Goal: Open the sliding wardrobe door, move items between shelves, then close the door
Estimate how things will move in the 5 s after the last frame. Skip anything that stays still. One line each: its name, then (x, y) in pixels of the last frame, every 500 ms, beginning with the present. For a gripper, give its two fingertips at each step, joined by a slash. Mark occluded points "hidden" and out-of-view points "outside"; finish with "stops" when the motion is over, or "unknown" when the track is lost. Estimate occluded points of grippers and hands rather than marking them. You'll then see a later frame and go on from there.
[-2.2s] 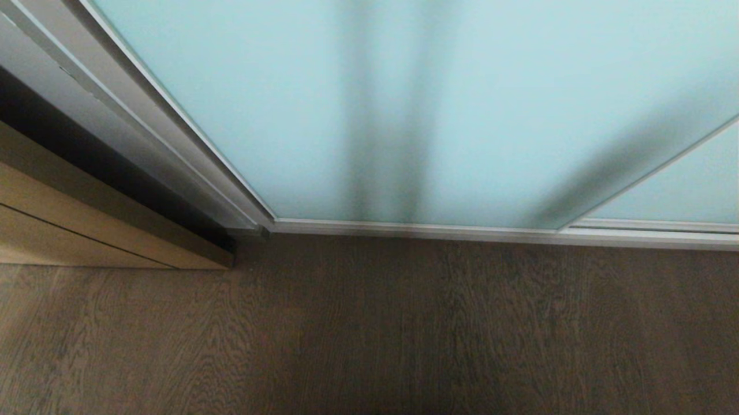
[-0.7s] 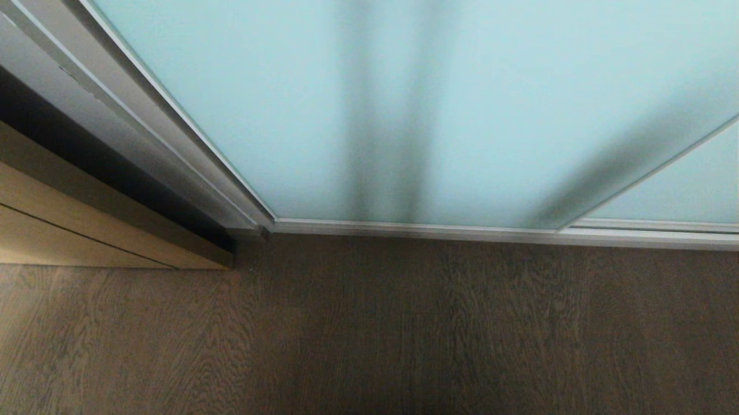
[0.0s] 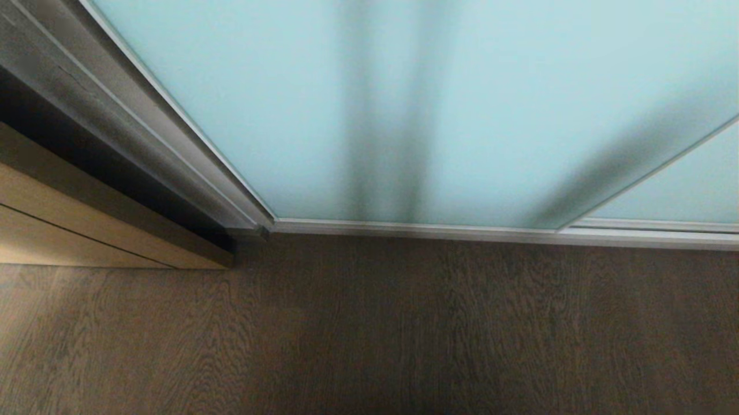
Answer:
frosted blue sliding wardrobe door: (425, 101) (425, 101) (425, 101) (425, 101) (425, 101) (425, 101) (425, 101) (427, 101) (441, 103) (456, 104) (479, 107)

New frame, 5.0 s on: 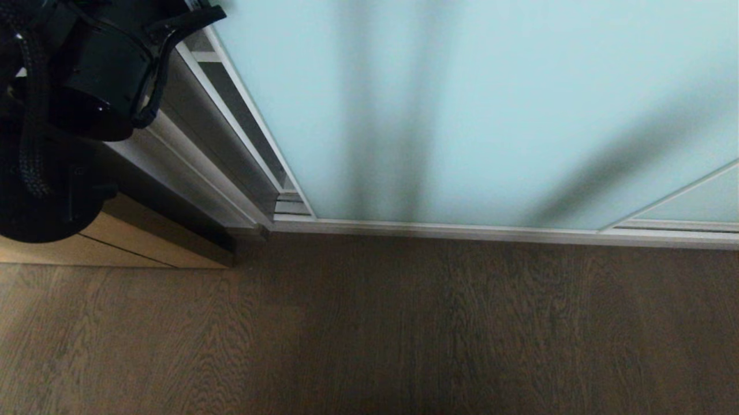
frosted blue sliding wardrobe door: (479, 107) (522, 111) (562, 116) (599, 123) (625, 134) (644, 146) (658, 160) (668, 174) (674, 186) (677, 203) (680, 221)
houndstooth, beige and brown cushion: hidden (408, 129) (408, 129) (408, 129) (408, 129) (408, 129) (408, 129) (408, 129) (408, 129) (409, 139) (410, 149)
robot's left gripper: outside outside outside (133, 65)/(135, 66) outside outside outside outside outside stops

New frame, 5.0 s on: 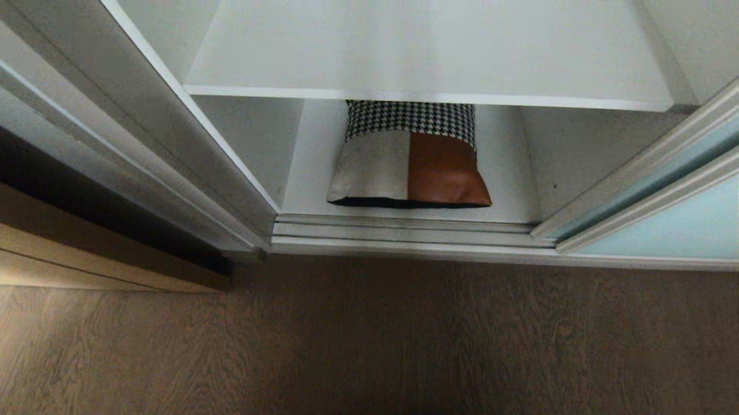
frosted blue sliding wardrobe door: (680, 221) (682, 248) (682, 257) stops
houndstooth, beige and brown cushion: (410, 149) (412, 166) stops
robot's left gripper: outside outside outside outside (134, 373)/(135, 373) (244, 359)/(245, 359) (288, 346)/(289, 346) (298, 310)/(312, 308) (305, 283)/(336, 279) (307, 259)/(342, 256) (317, 247)/(353, 249)

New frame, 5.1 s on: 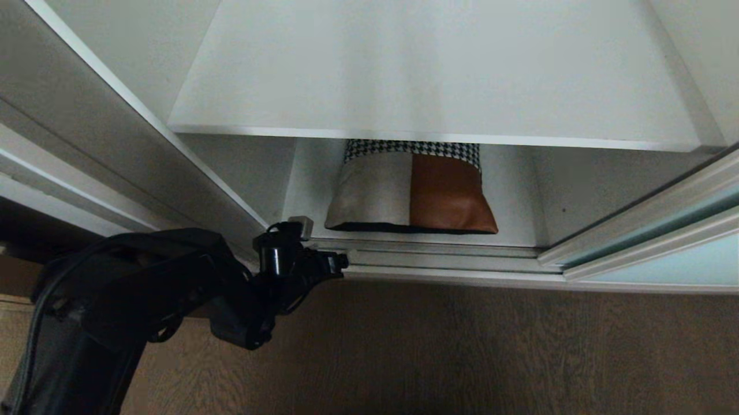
houndstooth, beige and brown cushion: (412, 172) (412, 172) (412, 172) (412, 172) (413, 172) (412, 176) (409, 184) (405, 192) (401, 199) stops
robot's left gripper: (317, 245)/(353, 248) (316, 238)/(352, 241) (322, 227)/(356, 232) (319, 222)/(353, 227) (327, 220)/(347, 222) (338, 222)/(338, 222) (337, 237)/(337, 237) (340, 262)/(340, 262) (332, 270)/(333, 270) stops

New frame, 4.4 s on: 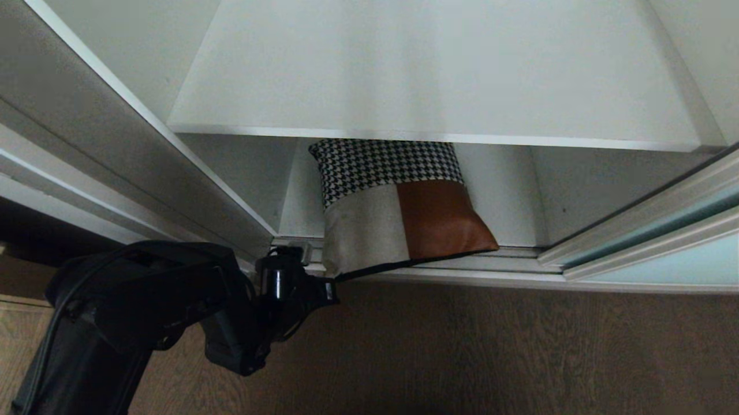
robot's right gripper: outside outside outside (582, 381)/(582, 381) (524, 343)/(524, 343) (506, 331)/(517, 332) (488, 309)/(511, 315) (472, 286)/(497, 290) (465, 265)/(491, 269) (475, 262)/(502, 266) (472, 257)/(498, 262)

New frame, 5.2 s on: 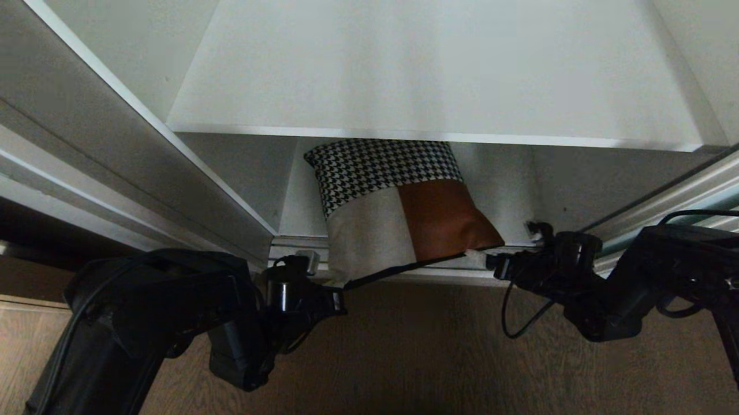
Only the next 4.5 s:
houndstooth, beige and brown cushion: (401, 206) (401, 206) (401, 207) (402, 208) (408, 212) (413, 217) (423, 239) (433, 270) (442, 301) (450, 331)
robot's left gripper: (338, 282)/(339, 282) (340, 284)/(340, 284) (339, 285)/(340, 285) (339, 284)/(339, 284) (338, 285)/(338, 285) (334, 272)/(334, 272) (348, 274)/(348, 274) (338, 265)/(339, 265) (325, 274)/(326, 274) (317, 269)/(318, 269)
robot's right gripper: (470, 251)/(495, 255) (480, 244)/(497, 247) (487, 241)/(488, 241) (491, 248)/(492, 248) (498, 257)/(499, 257) (497, 276)/(497, 276) (500, 299)/(501, 299) (518, 322)/(519, 322) (538, 350)/(539, 350) (583, 372)/(584, 371)

